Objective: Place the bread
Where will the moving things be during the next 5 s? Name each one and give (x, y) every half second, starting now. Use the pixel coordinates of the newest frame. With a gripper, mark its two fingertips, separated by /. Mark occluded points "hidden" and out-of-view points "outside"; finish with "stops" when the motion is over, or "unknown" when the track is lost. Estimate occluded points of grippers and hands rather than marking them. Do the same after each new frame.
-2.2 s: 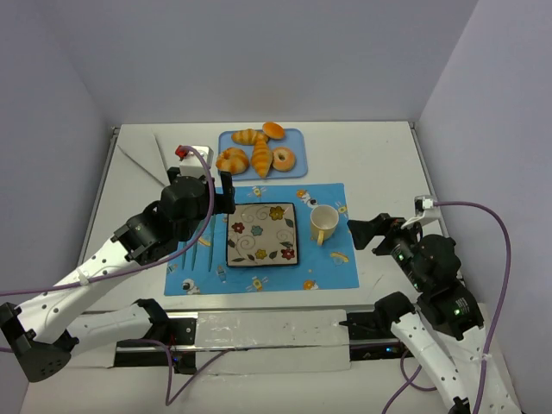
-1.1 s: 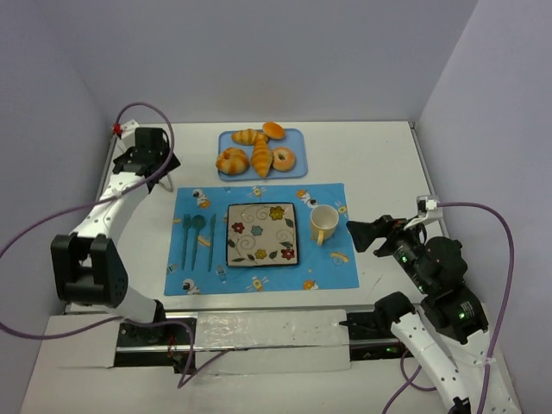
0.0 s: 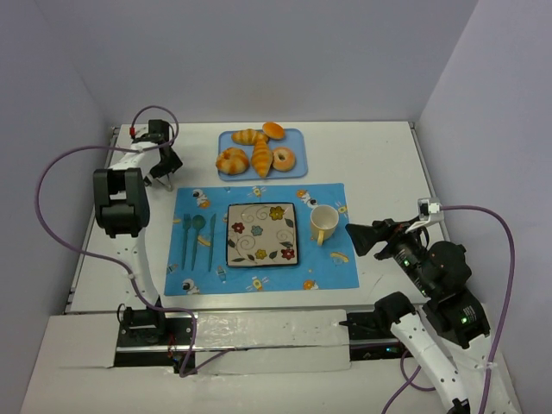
metal tongs: (152, 164) (152, 164) (150, 164) (150, 164) (150, 164) (150, 154) (163, 144) (205, 147) (244, 155) (257, 158) (258, 161)
robot's left gripper: (149, 184)/(171, 172) (147, 181)/(168, 168) (141, 178)/(162, 165) (142, 176)/(163, 163) (145, 174)/(158, 166) (145, 173)/(158, 164) (150, 157)/(164, 148) (198, 155)/(217, 151) (233, 162)/(253, 161) (244, 168)/(264, 169) (244, 170)/(264, 171)

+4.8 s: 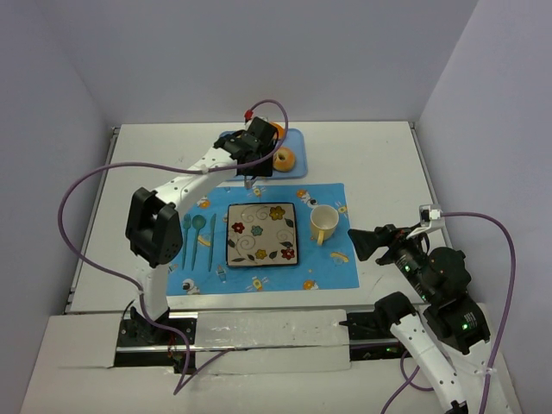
metal tongs: (258, 160) (259, 161) (259, 162) (259, 160) (260, 160) (258, 204) (250, 245) (251, 253) (251, 253) (250, 248) (202, 192)
large striped croissant: hidden hidden hidden (266, 153) (269, 151) (270, 187) (265, 228) (265, 235) stops
robot's left gripper: (244, 171)/(264, 172) (245, 172)/(265, 173) (247, 172)/(262, 173) (248, 173)/(259, 174) (249, 158)/(260, 159) (243, 210)/(255, 213) (237, 255)/(247, 258) (235, 256)/(249, 259) (232, 253)/(254, 259) (233, 247)/(257, 253) (192, 202)/(216, 198)

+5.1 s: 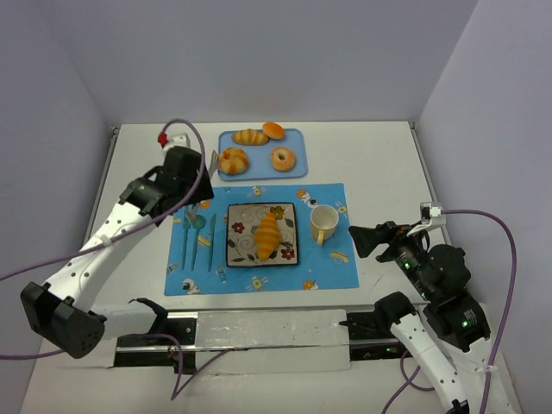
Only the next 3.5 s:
metal tongs: (196, 185) (148, 155) (143, 146) (147, 164) stops
robot's left gripper: (184, 194)/(208, 188) (148, 174)/(165, 163) (140, 161)/(156, 149) (141, 177)/(158, 166) (141, 182)/(162, 170) (142, 169)/(164, 156) (174, 153)/(202, 143) (213, 191)/(240, 194)
robot's right gripper: (350, 224)/(376, 223) (348, 224)/(373, 222) (344, 225)/(368, 222) (343, 225)/(366, 222) (343, 225)/(366, 222) (343, 224)/(367, 221) (345, 222)/(370, 219) (345, 214)/(371, 214)

